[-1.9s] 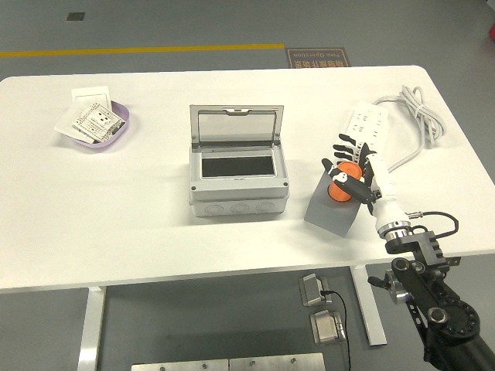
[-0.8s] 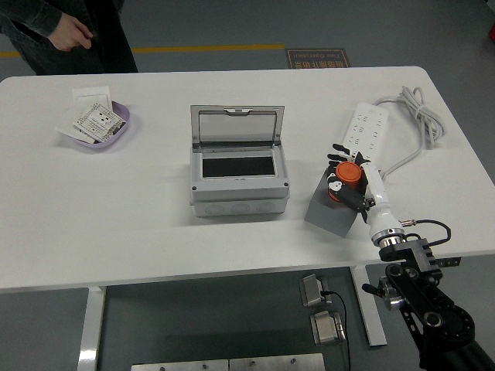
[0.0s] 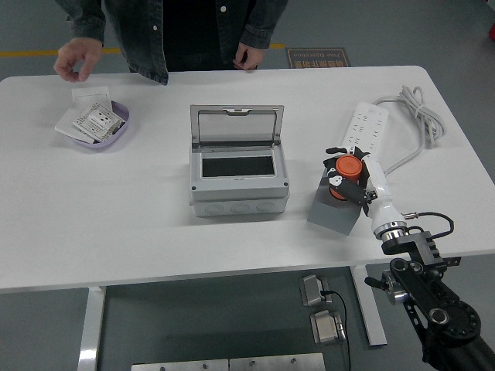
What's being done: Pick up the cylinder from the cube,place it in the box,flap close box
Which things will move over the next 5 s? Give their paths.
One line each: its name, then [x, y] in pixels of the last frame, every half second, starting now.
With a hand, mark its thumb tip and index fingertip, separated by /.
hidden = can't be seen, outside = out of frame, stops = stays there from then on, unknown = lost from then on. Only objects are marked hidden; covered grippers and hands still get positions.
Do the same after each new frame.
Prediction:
orange cylinder: [346, 177] [345, 170] [318, 155] [285, 141] [266, 141] [254, 146] [259, 145] [249, 151] [247, 152] stops
white paper packet: [92, 104] [89, 101] [78, 87] [80, 90] [92, 102] stops
black and white robot hand: [329, 170]/[326, 151] [328, 165]/[324, 152] [298, 160]/[290, 146] [269, 150]/[260, 139] [252, 151]/[242, 141] [240, 156]/[231, 148] [245, 155]/[236, 147] [236, 160]/[226, 152] [234, 161]/[224, 153] [234, 161]/[225, 154] [234, 164]/[225, 158]
human hand on the left: [82, 80]/[73, 80] [100, 80]/[84, 88] [83, 65]/[71, 72] [93, 73]/[81, 77] [104, 77]/[89, 84] [123, 72]/[112, 88] [163, 19]/[154, 34] outside outside outside outside
human hand on the right: [237, 61]/[241, 68] [286, 57]/[292, 66] [276, 65]/[285, 67] [277, 60]/[285, 65] [249, 59]/[251, 67] [258, 72]/[266, 85] [247, 85]/[252, 100] [230, 116]/[241, 126] [230, 121]/[237, 134] [230, 120]/[235, 134] [228, 115]/[233, 135]

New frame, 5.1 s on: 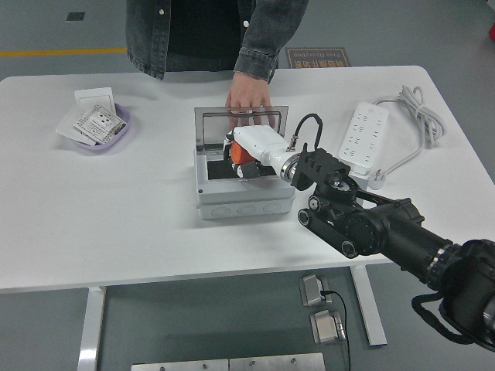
gray box with transparent flap: [244, 163] [244, 163] [244, 163] [244, 163] [244, 163] [244, 164] [244, 171] [244, 176] stops
black and white robot hand: [234, 165]/[225, 158] [209, 168]/[210, 144] [187, 182]/[195, 149] [198, 128]/[208, 95] [211, 100]/[224, 73] [231, 121]/[242, 98] [228, 134]/[236, 109] [225, 155]/[230, 127] [224, 171]/[227, 141] [264, 150]/[271, 122] [318, 120]/[331, 96]
human hand on the left: outside outside outside [138, 68]/[138, 75] [150, 69]/[142, 80] [149, 68]/[140, 80] [149, 68]/[140, 80] [153, 65]/[144, 74] [146, 43]/[141, 47] outside outside
human hand on the right: [228, 114]/[233, 135] [227, 111]/[233, 136] [227, 110]/[234, 137] [228, 108]/[233, 139] [228, 108]/[234, 139] [227, 109]/[233, 139] [226, 110]/[233, 137] [227, 110]/[232, 135] [227, 110]/[232, 135] [165, 45]/[176, 55] outside

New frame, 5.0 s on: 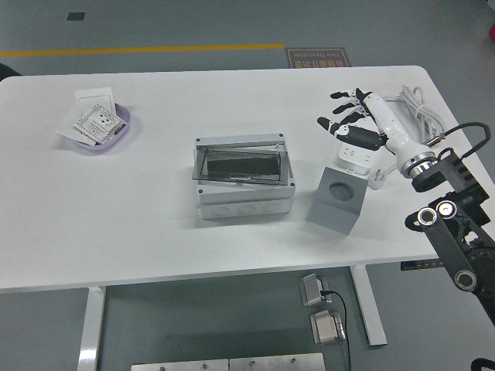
black and white robot hand: [318, 120]/[331, 96] [375, 112]/[400, 86] [423, 116]/[421, 97] [375, 148]/[353, 132] [333, 155]/[339, 130] [368, 133]/[377, 107] [373, 143]/[384, 106] [364, 155]/[374, 117] [358, 153]/[369, 116] [367, 141]/[383, 107] [369, 136]/[385, 107]

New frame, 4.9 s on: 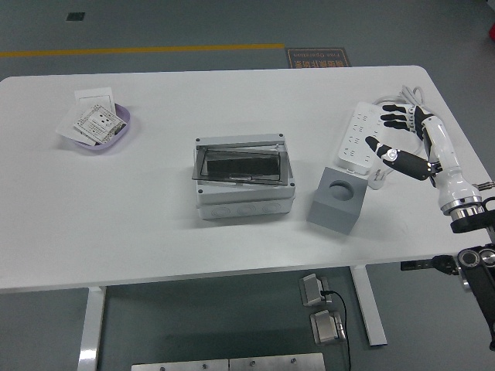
black and white robot hand: [367, 138]/[383, 107] [377, 129]/[393, 103] [379, 130]/[392, 107] [376, 133]/[388, 112] [376, 132]/[387, 114] [377, 133]/[386, 115] [376, 135]/[385, 117] [371, 137]/[380, 119] [374, 123]/[382, 104] [382, 101]/[390, 81] [394, 87]/[402, 68]

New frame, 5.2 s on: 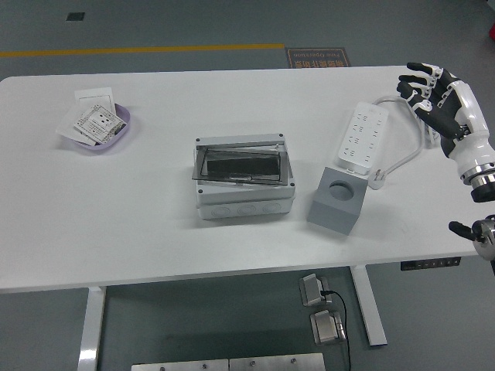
black and white robot hand: [399, 83]/[408, 66] [405, 80]/[414, 62] [411, 79]/[420, 61] [417, 77]/[425, 60] [419, 77]/[427, 60] [419, 73]/[428, 56] [422, 66]/[429, 50] [428, 65]/[435, 49] [431, 67]/[438, 51] [430, 68]/[438, 53] [428, 70]/[436, 55]

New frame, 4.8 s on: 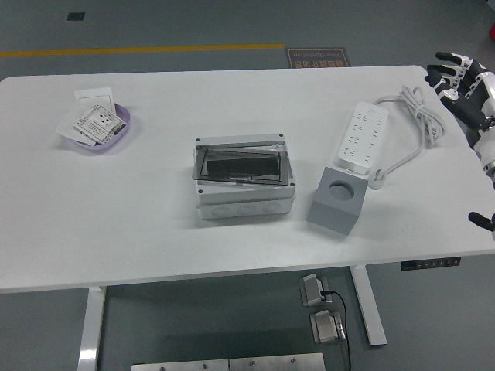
black and white robot hand: [428, 70]/[436, 55] [428, 70]/[436, 55] [426, 71]/[433, 56] [422, 71]/[428, 56] [419, 72]/[423, 60] [426, 71]/[430, 59] [434, 68]/[439, 57] stops

